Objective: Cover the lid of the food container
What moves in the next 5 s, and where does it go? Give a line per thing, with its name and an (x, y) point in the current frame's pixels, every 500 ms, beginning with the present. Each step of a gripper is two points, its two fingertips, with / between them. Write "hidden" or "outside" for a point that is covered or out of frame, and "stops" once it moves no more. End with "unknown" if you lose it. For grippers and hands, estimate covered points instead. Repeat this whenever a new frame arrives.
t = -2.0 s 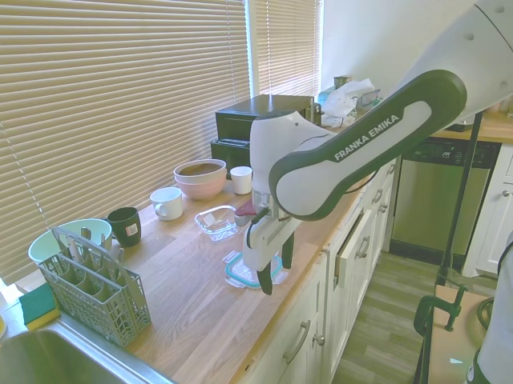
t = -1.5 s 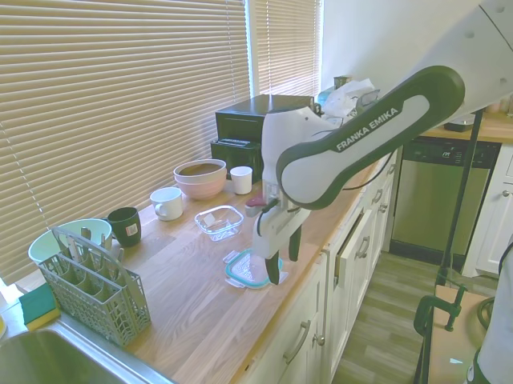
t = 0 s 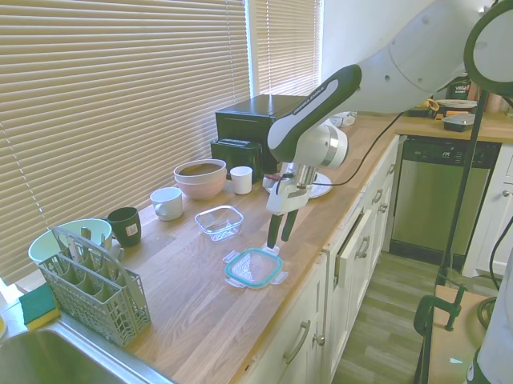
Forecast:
clear lid with teal rim: (254, 268) (254, 268) (254, 268) (252, 269) (252, 270) (251, 271) (249, 273) (254, 266) (260, 259) (268, 243) (276, 225)
gripper: (284, 241)/(272, 247) (279, 247)/(267, 252) (273, 248)/(261, 252) (268, 251)/(256, 255) (272, 250)/(259, 254) (274, 252)/(266, 255) (271, 256)/(268, 257) (268, 254)/(268, 254) (274, 234)/(274, 234) (282, 209)/(282, 209) (286, 194)/(286, 194)

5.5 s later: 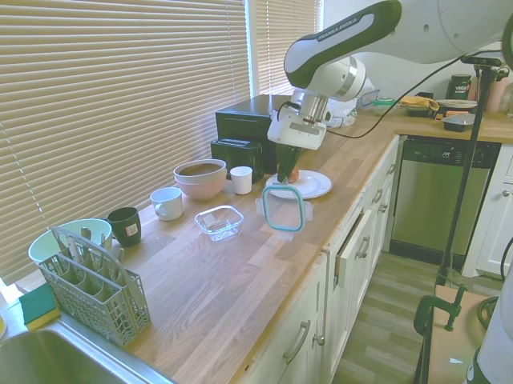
clear lid with teal rim: (284, 209) (271, 192) (258, 188) (248, 188) (243, 191) (246, 188) (239, 188) (233, 192) (230, 197) (225, 201) (219, 209)
gripper: (283, 182)/(283, 182) (270, 166)/(270, 166) (255, 162)/(255, 162) (246, 163)/(246, 163) (240, 166)/(240, 166) (242, 163)/(242, 163) (234, 163)/(234, 163) (221, 170)/(221, 170) (214, 178)/(214, 178) (205, 188)/(205, 188) (195, 204)/(195, 204)

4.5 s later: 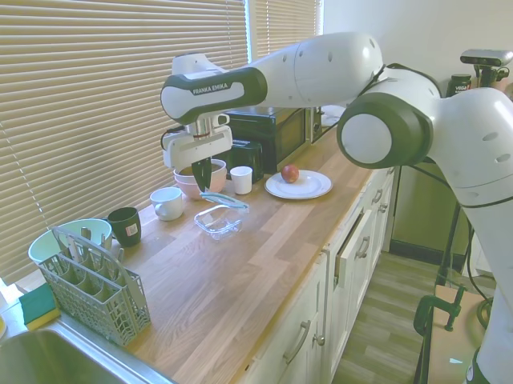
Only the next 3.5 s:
glass food container: (219, 222) (217, 222) (220, 218) (222, 215) (227, 213) stops
gripper: (204, 189)/(204, 189) (195, 204)/(195, 204) (199, 207)/(199, 207) (202, 207)/(202, 207) stops

